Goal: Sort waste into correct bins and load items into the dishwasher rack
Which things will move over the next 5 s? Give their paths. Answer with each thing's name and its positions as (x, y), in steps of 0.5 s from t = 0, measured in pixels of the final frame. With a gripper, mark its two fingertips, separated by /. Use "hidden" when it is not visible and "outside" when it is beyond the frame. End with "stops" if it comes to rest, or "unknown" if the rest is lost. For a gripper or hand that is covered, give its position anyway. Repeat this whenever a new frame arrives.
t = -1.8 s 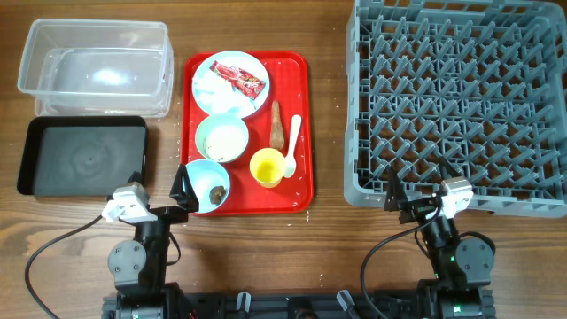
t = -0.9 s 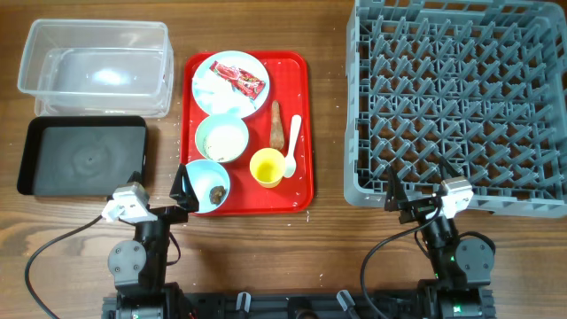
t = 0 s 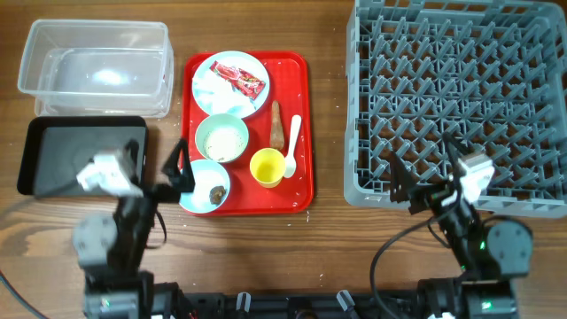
crumpled white napkin: (221, 94) (221, 94) (221, 94) (223, 94) (231, 96) (212, 81) (168, 61) (143, 70) (119, 80) (104, 86) (104, 86)
red wrapper: (238, 79) (238, 79) (238, 79) (240, 79) (248, 76) (252, 76) (252, 79) (252, 79) (252, 79) (252, 79) (242, 89)
robot's left gripper: (136, 139)/(182, 138) (191, 67)/(235, 60) (213, 82)/(249, 65) (218, 96)/(252, 79) (232, 93)/(232, 93) (215, 49)/(215, 49) (109, 25)/(109, 25) (86, 63)/(114, 35) (213, 57)/(248, 51) (227, 79)/(259, 76) (242, 84)/(242, 84)
robot's right gripper: (392, 150)/(442, 133) (378, 125)/(420, 116) (367, 129)/(405, 124) (367, 129)/(405, 124) (367, 129)/(405, 124) (367, 129)/(405, 124) (367, 127)/(405, 122) (367, 124)/(405, 119) (367, 127)/(405, 122) stops

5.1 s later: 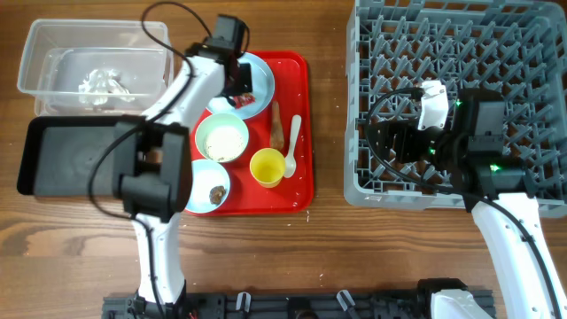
red wrapper: (239, 92) (156, 80) (128, 75) stops
green bowl: (221, 138) (221, 138) (221, 138) (221, 138) (219, 138) (221, 133) (175, 134) (131, 138) (112, 133) (121, 129) (155, 116)
white rice: (223, 143) (223, 143) (223, 143) (223, 143) (221, 144) (222, 139) (173, 139) (126, 159) (116, 168) stops
robot's left gripper: (235, 85)/(235, 85) (96, 67)/(131, 48) (164, 104)/(204, 91) (236, 130)/(249, 129) (245, 137)/(249, 137) (245, 137)/(245, 137) (218, 115)/(218, 115) (129, 124)/(129, 124) (93, 119)/(93, 119) (89, 116)/(89, 116) (129, 101)/(129, 101)

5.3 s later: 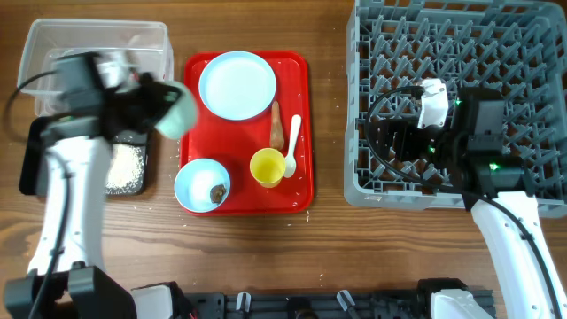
green bowl: (173, 110) (222, 139) (224, 138) (225, 139) (227, 144) (229, 147) (229, 147) (229, 147) (230, 146) stops
blue bowl: (202, 186) (202, 186) (203, 186) (197, 180) (161, 152) (137, 132) (163, 148) (185, 166) (195, 186) (200, 187) (201, 187)
brown food scrap: (217, 194) (217, 194) (213, 195) (209, 196) hidden hidden hidden (122, 162) stops
yellow cup: (268, 167) (268, 167) (268, 167) (268, 167) (268, 167) (268, 167) (268, 167) (268, 167) (268, 167) (268, 166) (271, 156)
robot's left gripper: (182, 93)/(182, 93) (226, 138)/(248, 136) (217, 181)/(234, 177) (236, 166)/(236, 166) (150, 114)/(150, 114) (121, 108)/(120, 108) (78, 118)/(78, 118) (188, 143)/(188, 143) (222, 184)/(222, 184) (225, 165)/(233, 163) (251, 173)/(260, 174)

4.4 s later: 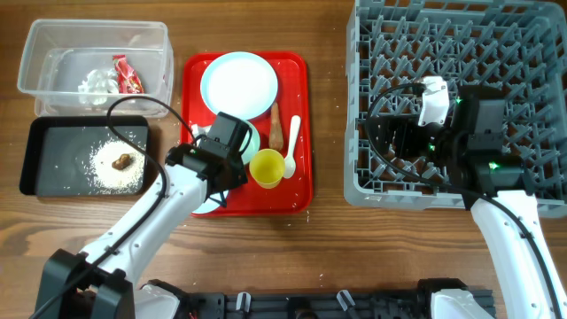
yellow cup: (268, 167) (271, 158) (274, 149) (274, 112) (274, 111) (271, 111) (308, 114) (360, 121) (382, 172) stops
robot's left gripper: (222, 177)/(228, 175) (245, 166)/(264, 168) (261, 158)/(261, 158) (269, 116)/(269, 116) (271, 117)/(271, 117) (271, 118)/(272, 117) (273, 120)/(275, 117) (218, 122)/(230, 118) (209, 123)/(223, 119) (207, 124)/(225, 119) (205, 120)/(235, 114)
robot's right gripper: (366, 124)/(404, 120) (367, 122)/(404, 118) (366, 122)/(404, 119) (303, 119)/(308, 97) (289, 123)/(287, 99) (280, 127)/(278, 108) (324, 109)/(325, 99) (363, 123)/(385, 128) (374, 164)/(402, 168) (370, 140)/(404, 144) (323, 87)/(359, 87)

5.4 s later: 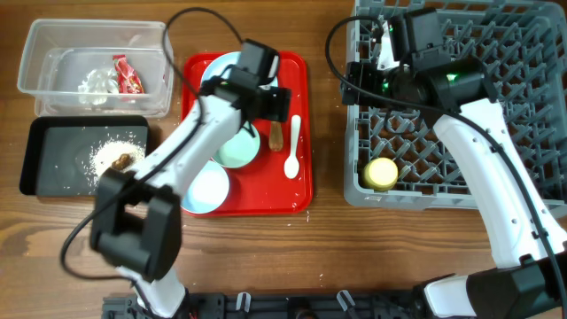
green bowl: (233, 144) (233, 144) (233, 143) (232, 143) (232, 143) (232, 143) (232, 143) (259, 104) (388, 21) (406, 17) (387, 36)
brownish carrot piece: (276, 126) (276, 126) (267, 115) (244, 106) (106, 148) (105, 161) (105, 174) stops
robot's left gripper: (251, 96)/(286, 103) (268, 127)/(288, 128) (274, 130)/(288, 131) (244, 98)/(248, 98) (102, 152)/(104, 149) (99, 177)/(112, 157) (90, 171)/(112, 133) stops
robot's right gripper: (341, 86)/(379, 90) (342, 90)/(380, 94) (343, 95)/(381, 99) (340, 79)/(378, 83) (250, 115)/(281, 111) (240, 123)/(267, 120) (253, 138)/(260, 140) (270, 126)/(270, 126) (447, 1)/(447, 1) (422, 19)/(422, 19) (376, 35)/(399, 23)

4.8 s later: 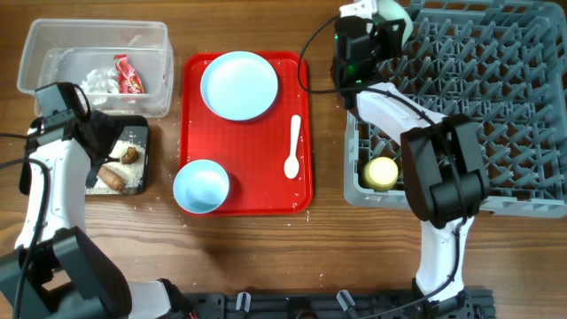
green bowl: (392, 23) (379, 56) (379, 55) (379, 55) (378, 55) (378, 55) (378, 55) (378, 55) (378, 55) hidden (378, 55)
blue bowl: (201, 187) (201, 187) (200, 183) (199, 179) (198, 174) (224, 154) (265, 131) (316, 106) (376, 78) (439, 56) (404, 77)
robot's right gripper: (399, 25)/(403, 23) (363, 34)/(394, 20) (238, 112)/(270, 87) (217, 172)/(231, 170) (228, 171)/(228, 171) (267, 134)/(267, 134) (254, 159)/(264, 159) (259, 166)/(259, 166) (459, 97)/(459, 97) (438, 62)/(438, 61) (412, 79)/(413, 79)

